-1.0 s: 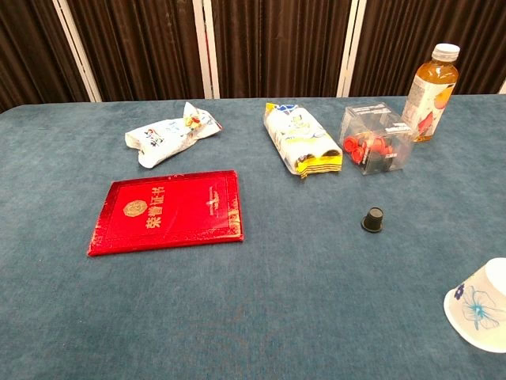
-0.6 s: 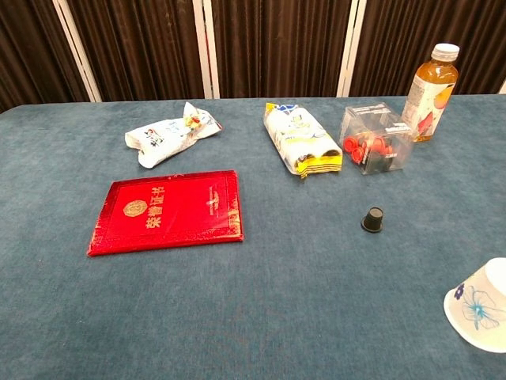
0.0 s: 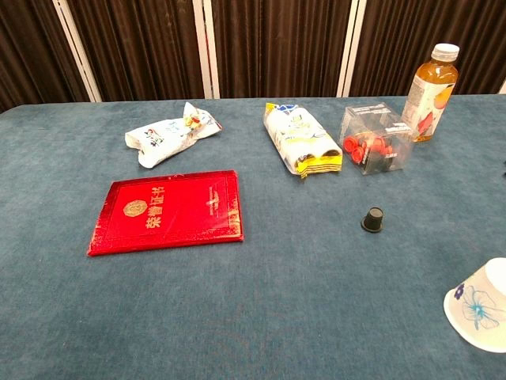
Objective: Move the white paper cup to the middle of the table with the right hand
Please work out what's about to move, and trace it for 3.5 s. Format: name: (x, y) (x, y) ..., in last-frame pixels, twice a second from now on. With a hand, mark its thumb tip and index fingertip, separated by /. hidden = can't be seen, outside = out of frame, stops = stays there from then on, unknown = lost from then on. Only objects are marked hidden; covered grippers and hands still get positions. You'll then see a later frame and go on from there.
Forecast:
white paper cup with blue flower: (486, 305) (486, 305) (492, 313) (493, 305) (452, 230) (408, 203) (395, 207) (388, 209)
right robot hand: outside (504, 301)/(444, 234) (504, 325)/(475, 285) (500, 313)/(487, 288) (463, 244)/(435, 216) (413, 214)/(394, 188) (399, 218)/(382, 185) (426, 217)/(392, 161)

